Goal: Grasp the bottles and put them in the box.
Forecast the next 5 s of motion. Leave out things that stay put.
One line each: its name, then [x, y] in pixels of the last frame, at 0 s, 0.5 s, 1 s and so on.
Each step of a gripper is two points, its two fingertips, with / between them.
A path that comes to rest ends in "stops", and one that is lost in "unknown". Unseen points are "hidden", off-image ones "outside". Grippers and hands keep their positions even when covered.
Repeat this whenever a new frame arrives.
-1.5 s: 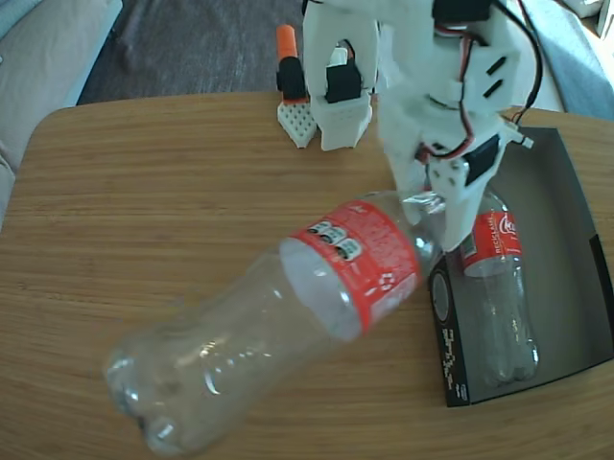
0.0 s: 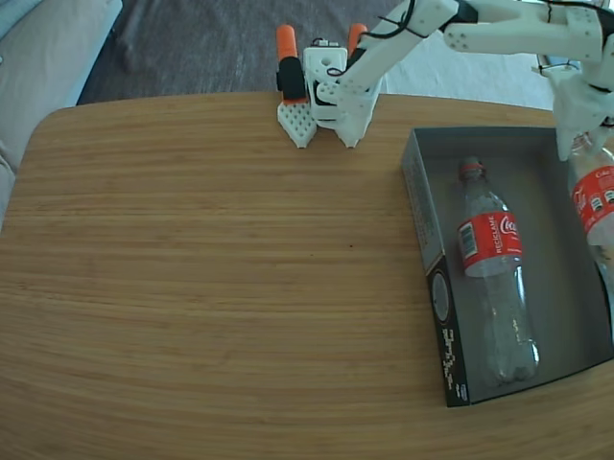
clear plastic bottle with red label: [604, 230] [592, 248] [579, 259] [582, 251] [579, 263] [558, 258] [548, 256] stops
gripper: [566, 158]/[581, 157] [550, 170]/[564, 169] [530, 173]/[543, 173] [530, 166]/[543, 166] [533, 175]/[546, 175] [535, 175]/[556, 175] [535, 181]/[562, 181] [524, 238]/[570, 256] [465, 262]/[516, 300] [401, 249]/[418, 265] [347, 231]/[348, 233]

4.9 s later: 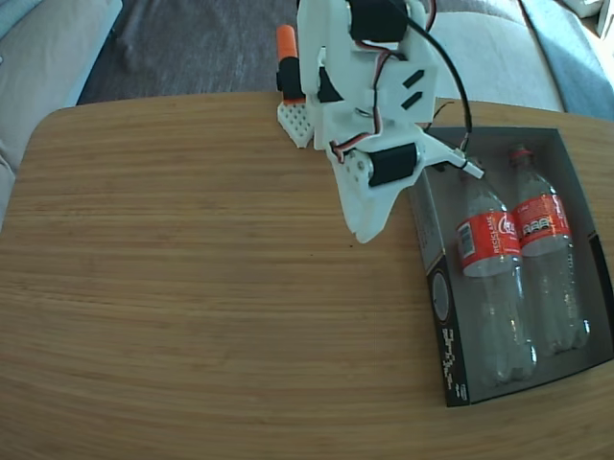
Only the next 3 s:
gripper: [359, 235]/[360, 237] [324, 214]/[325, 214] [322, 207]/[322, 207] [342, 210]/[342, 210] stops

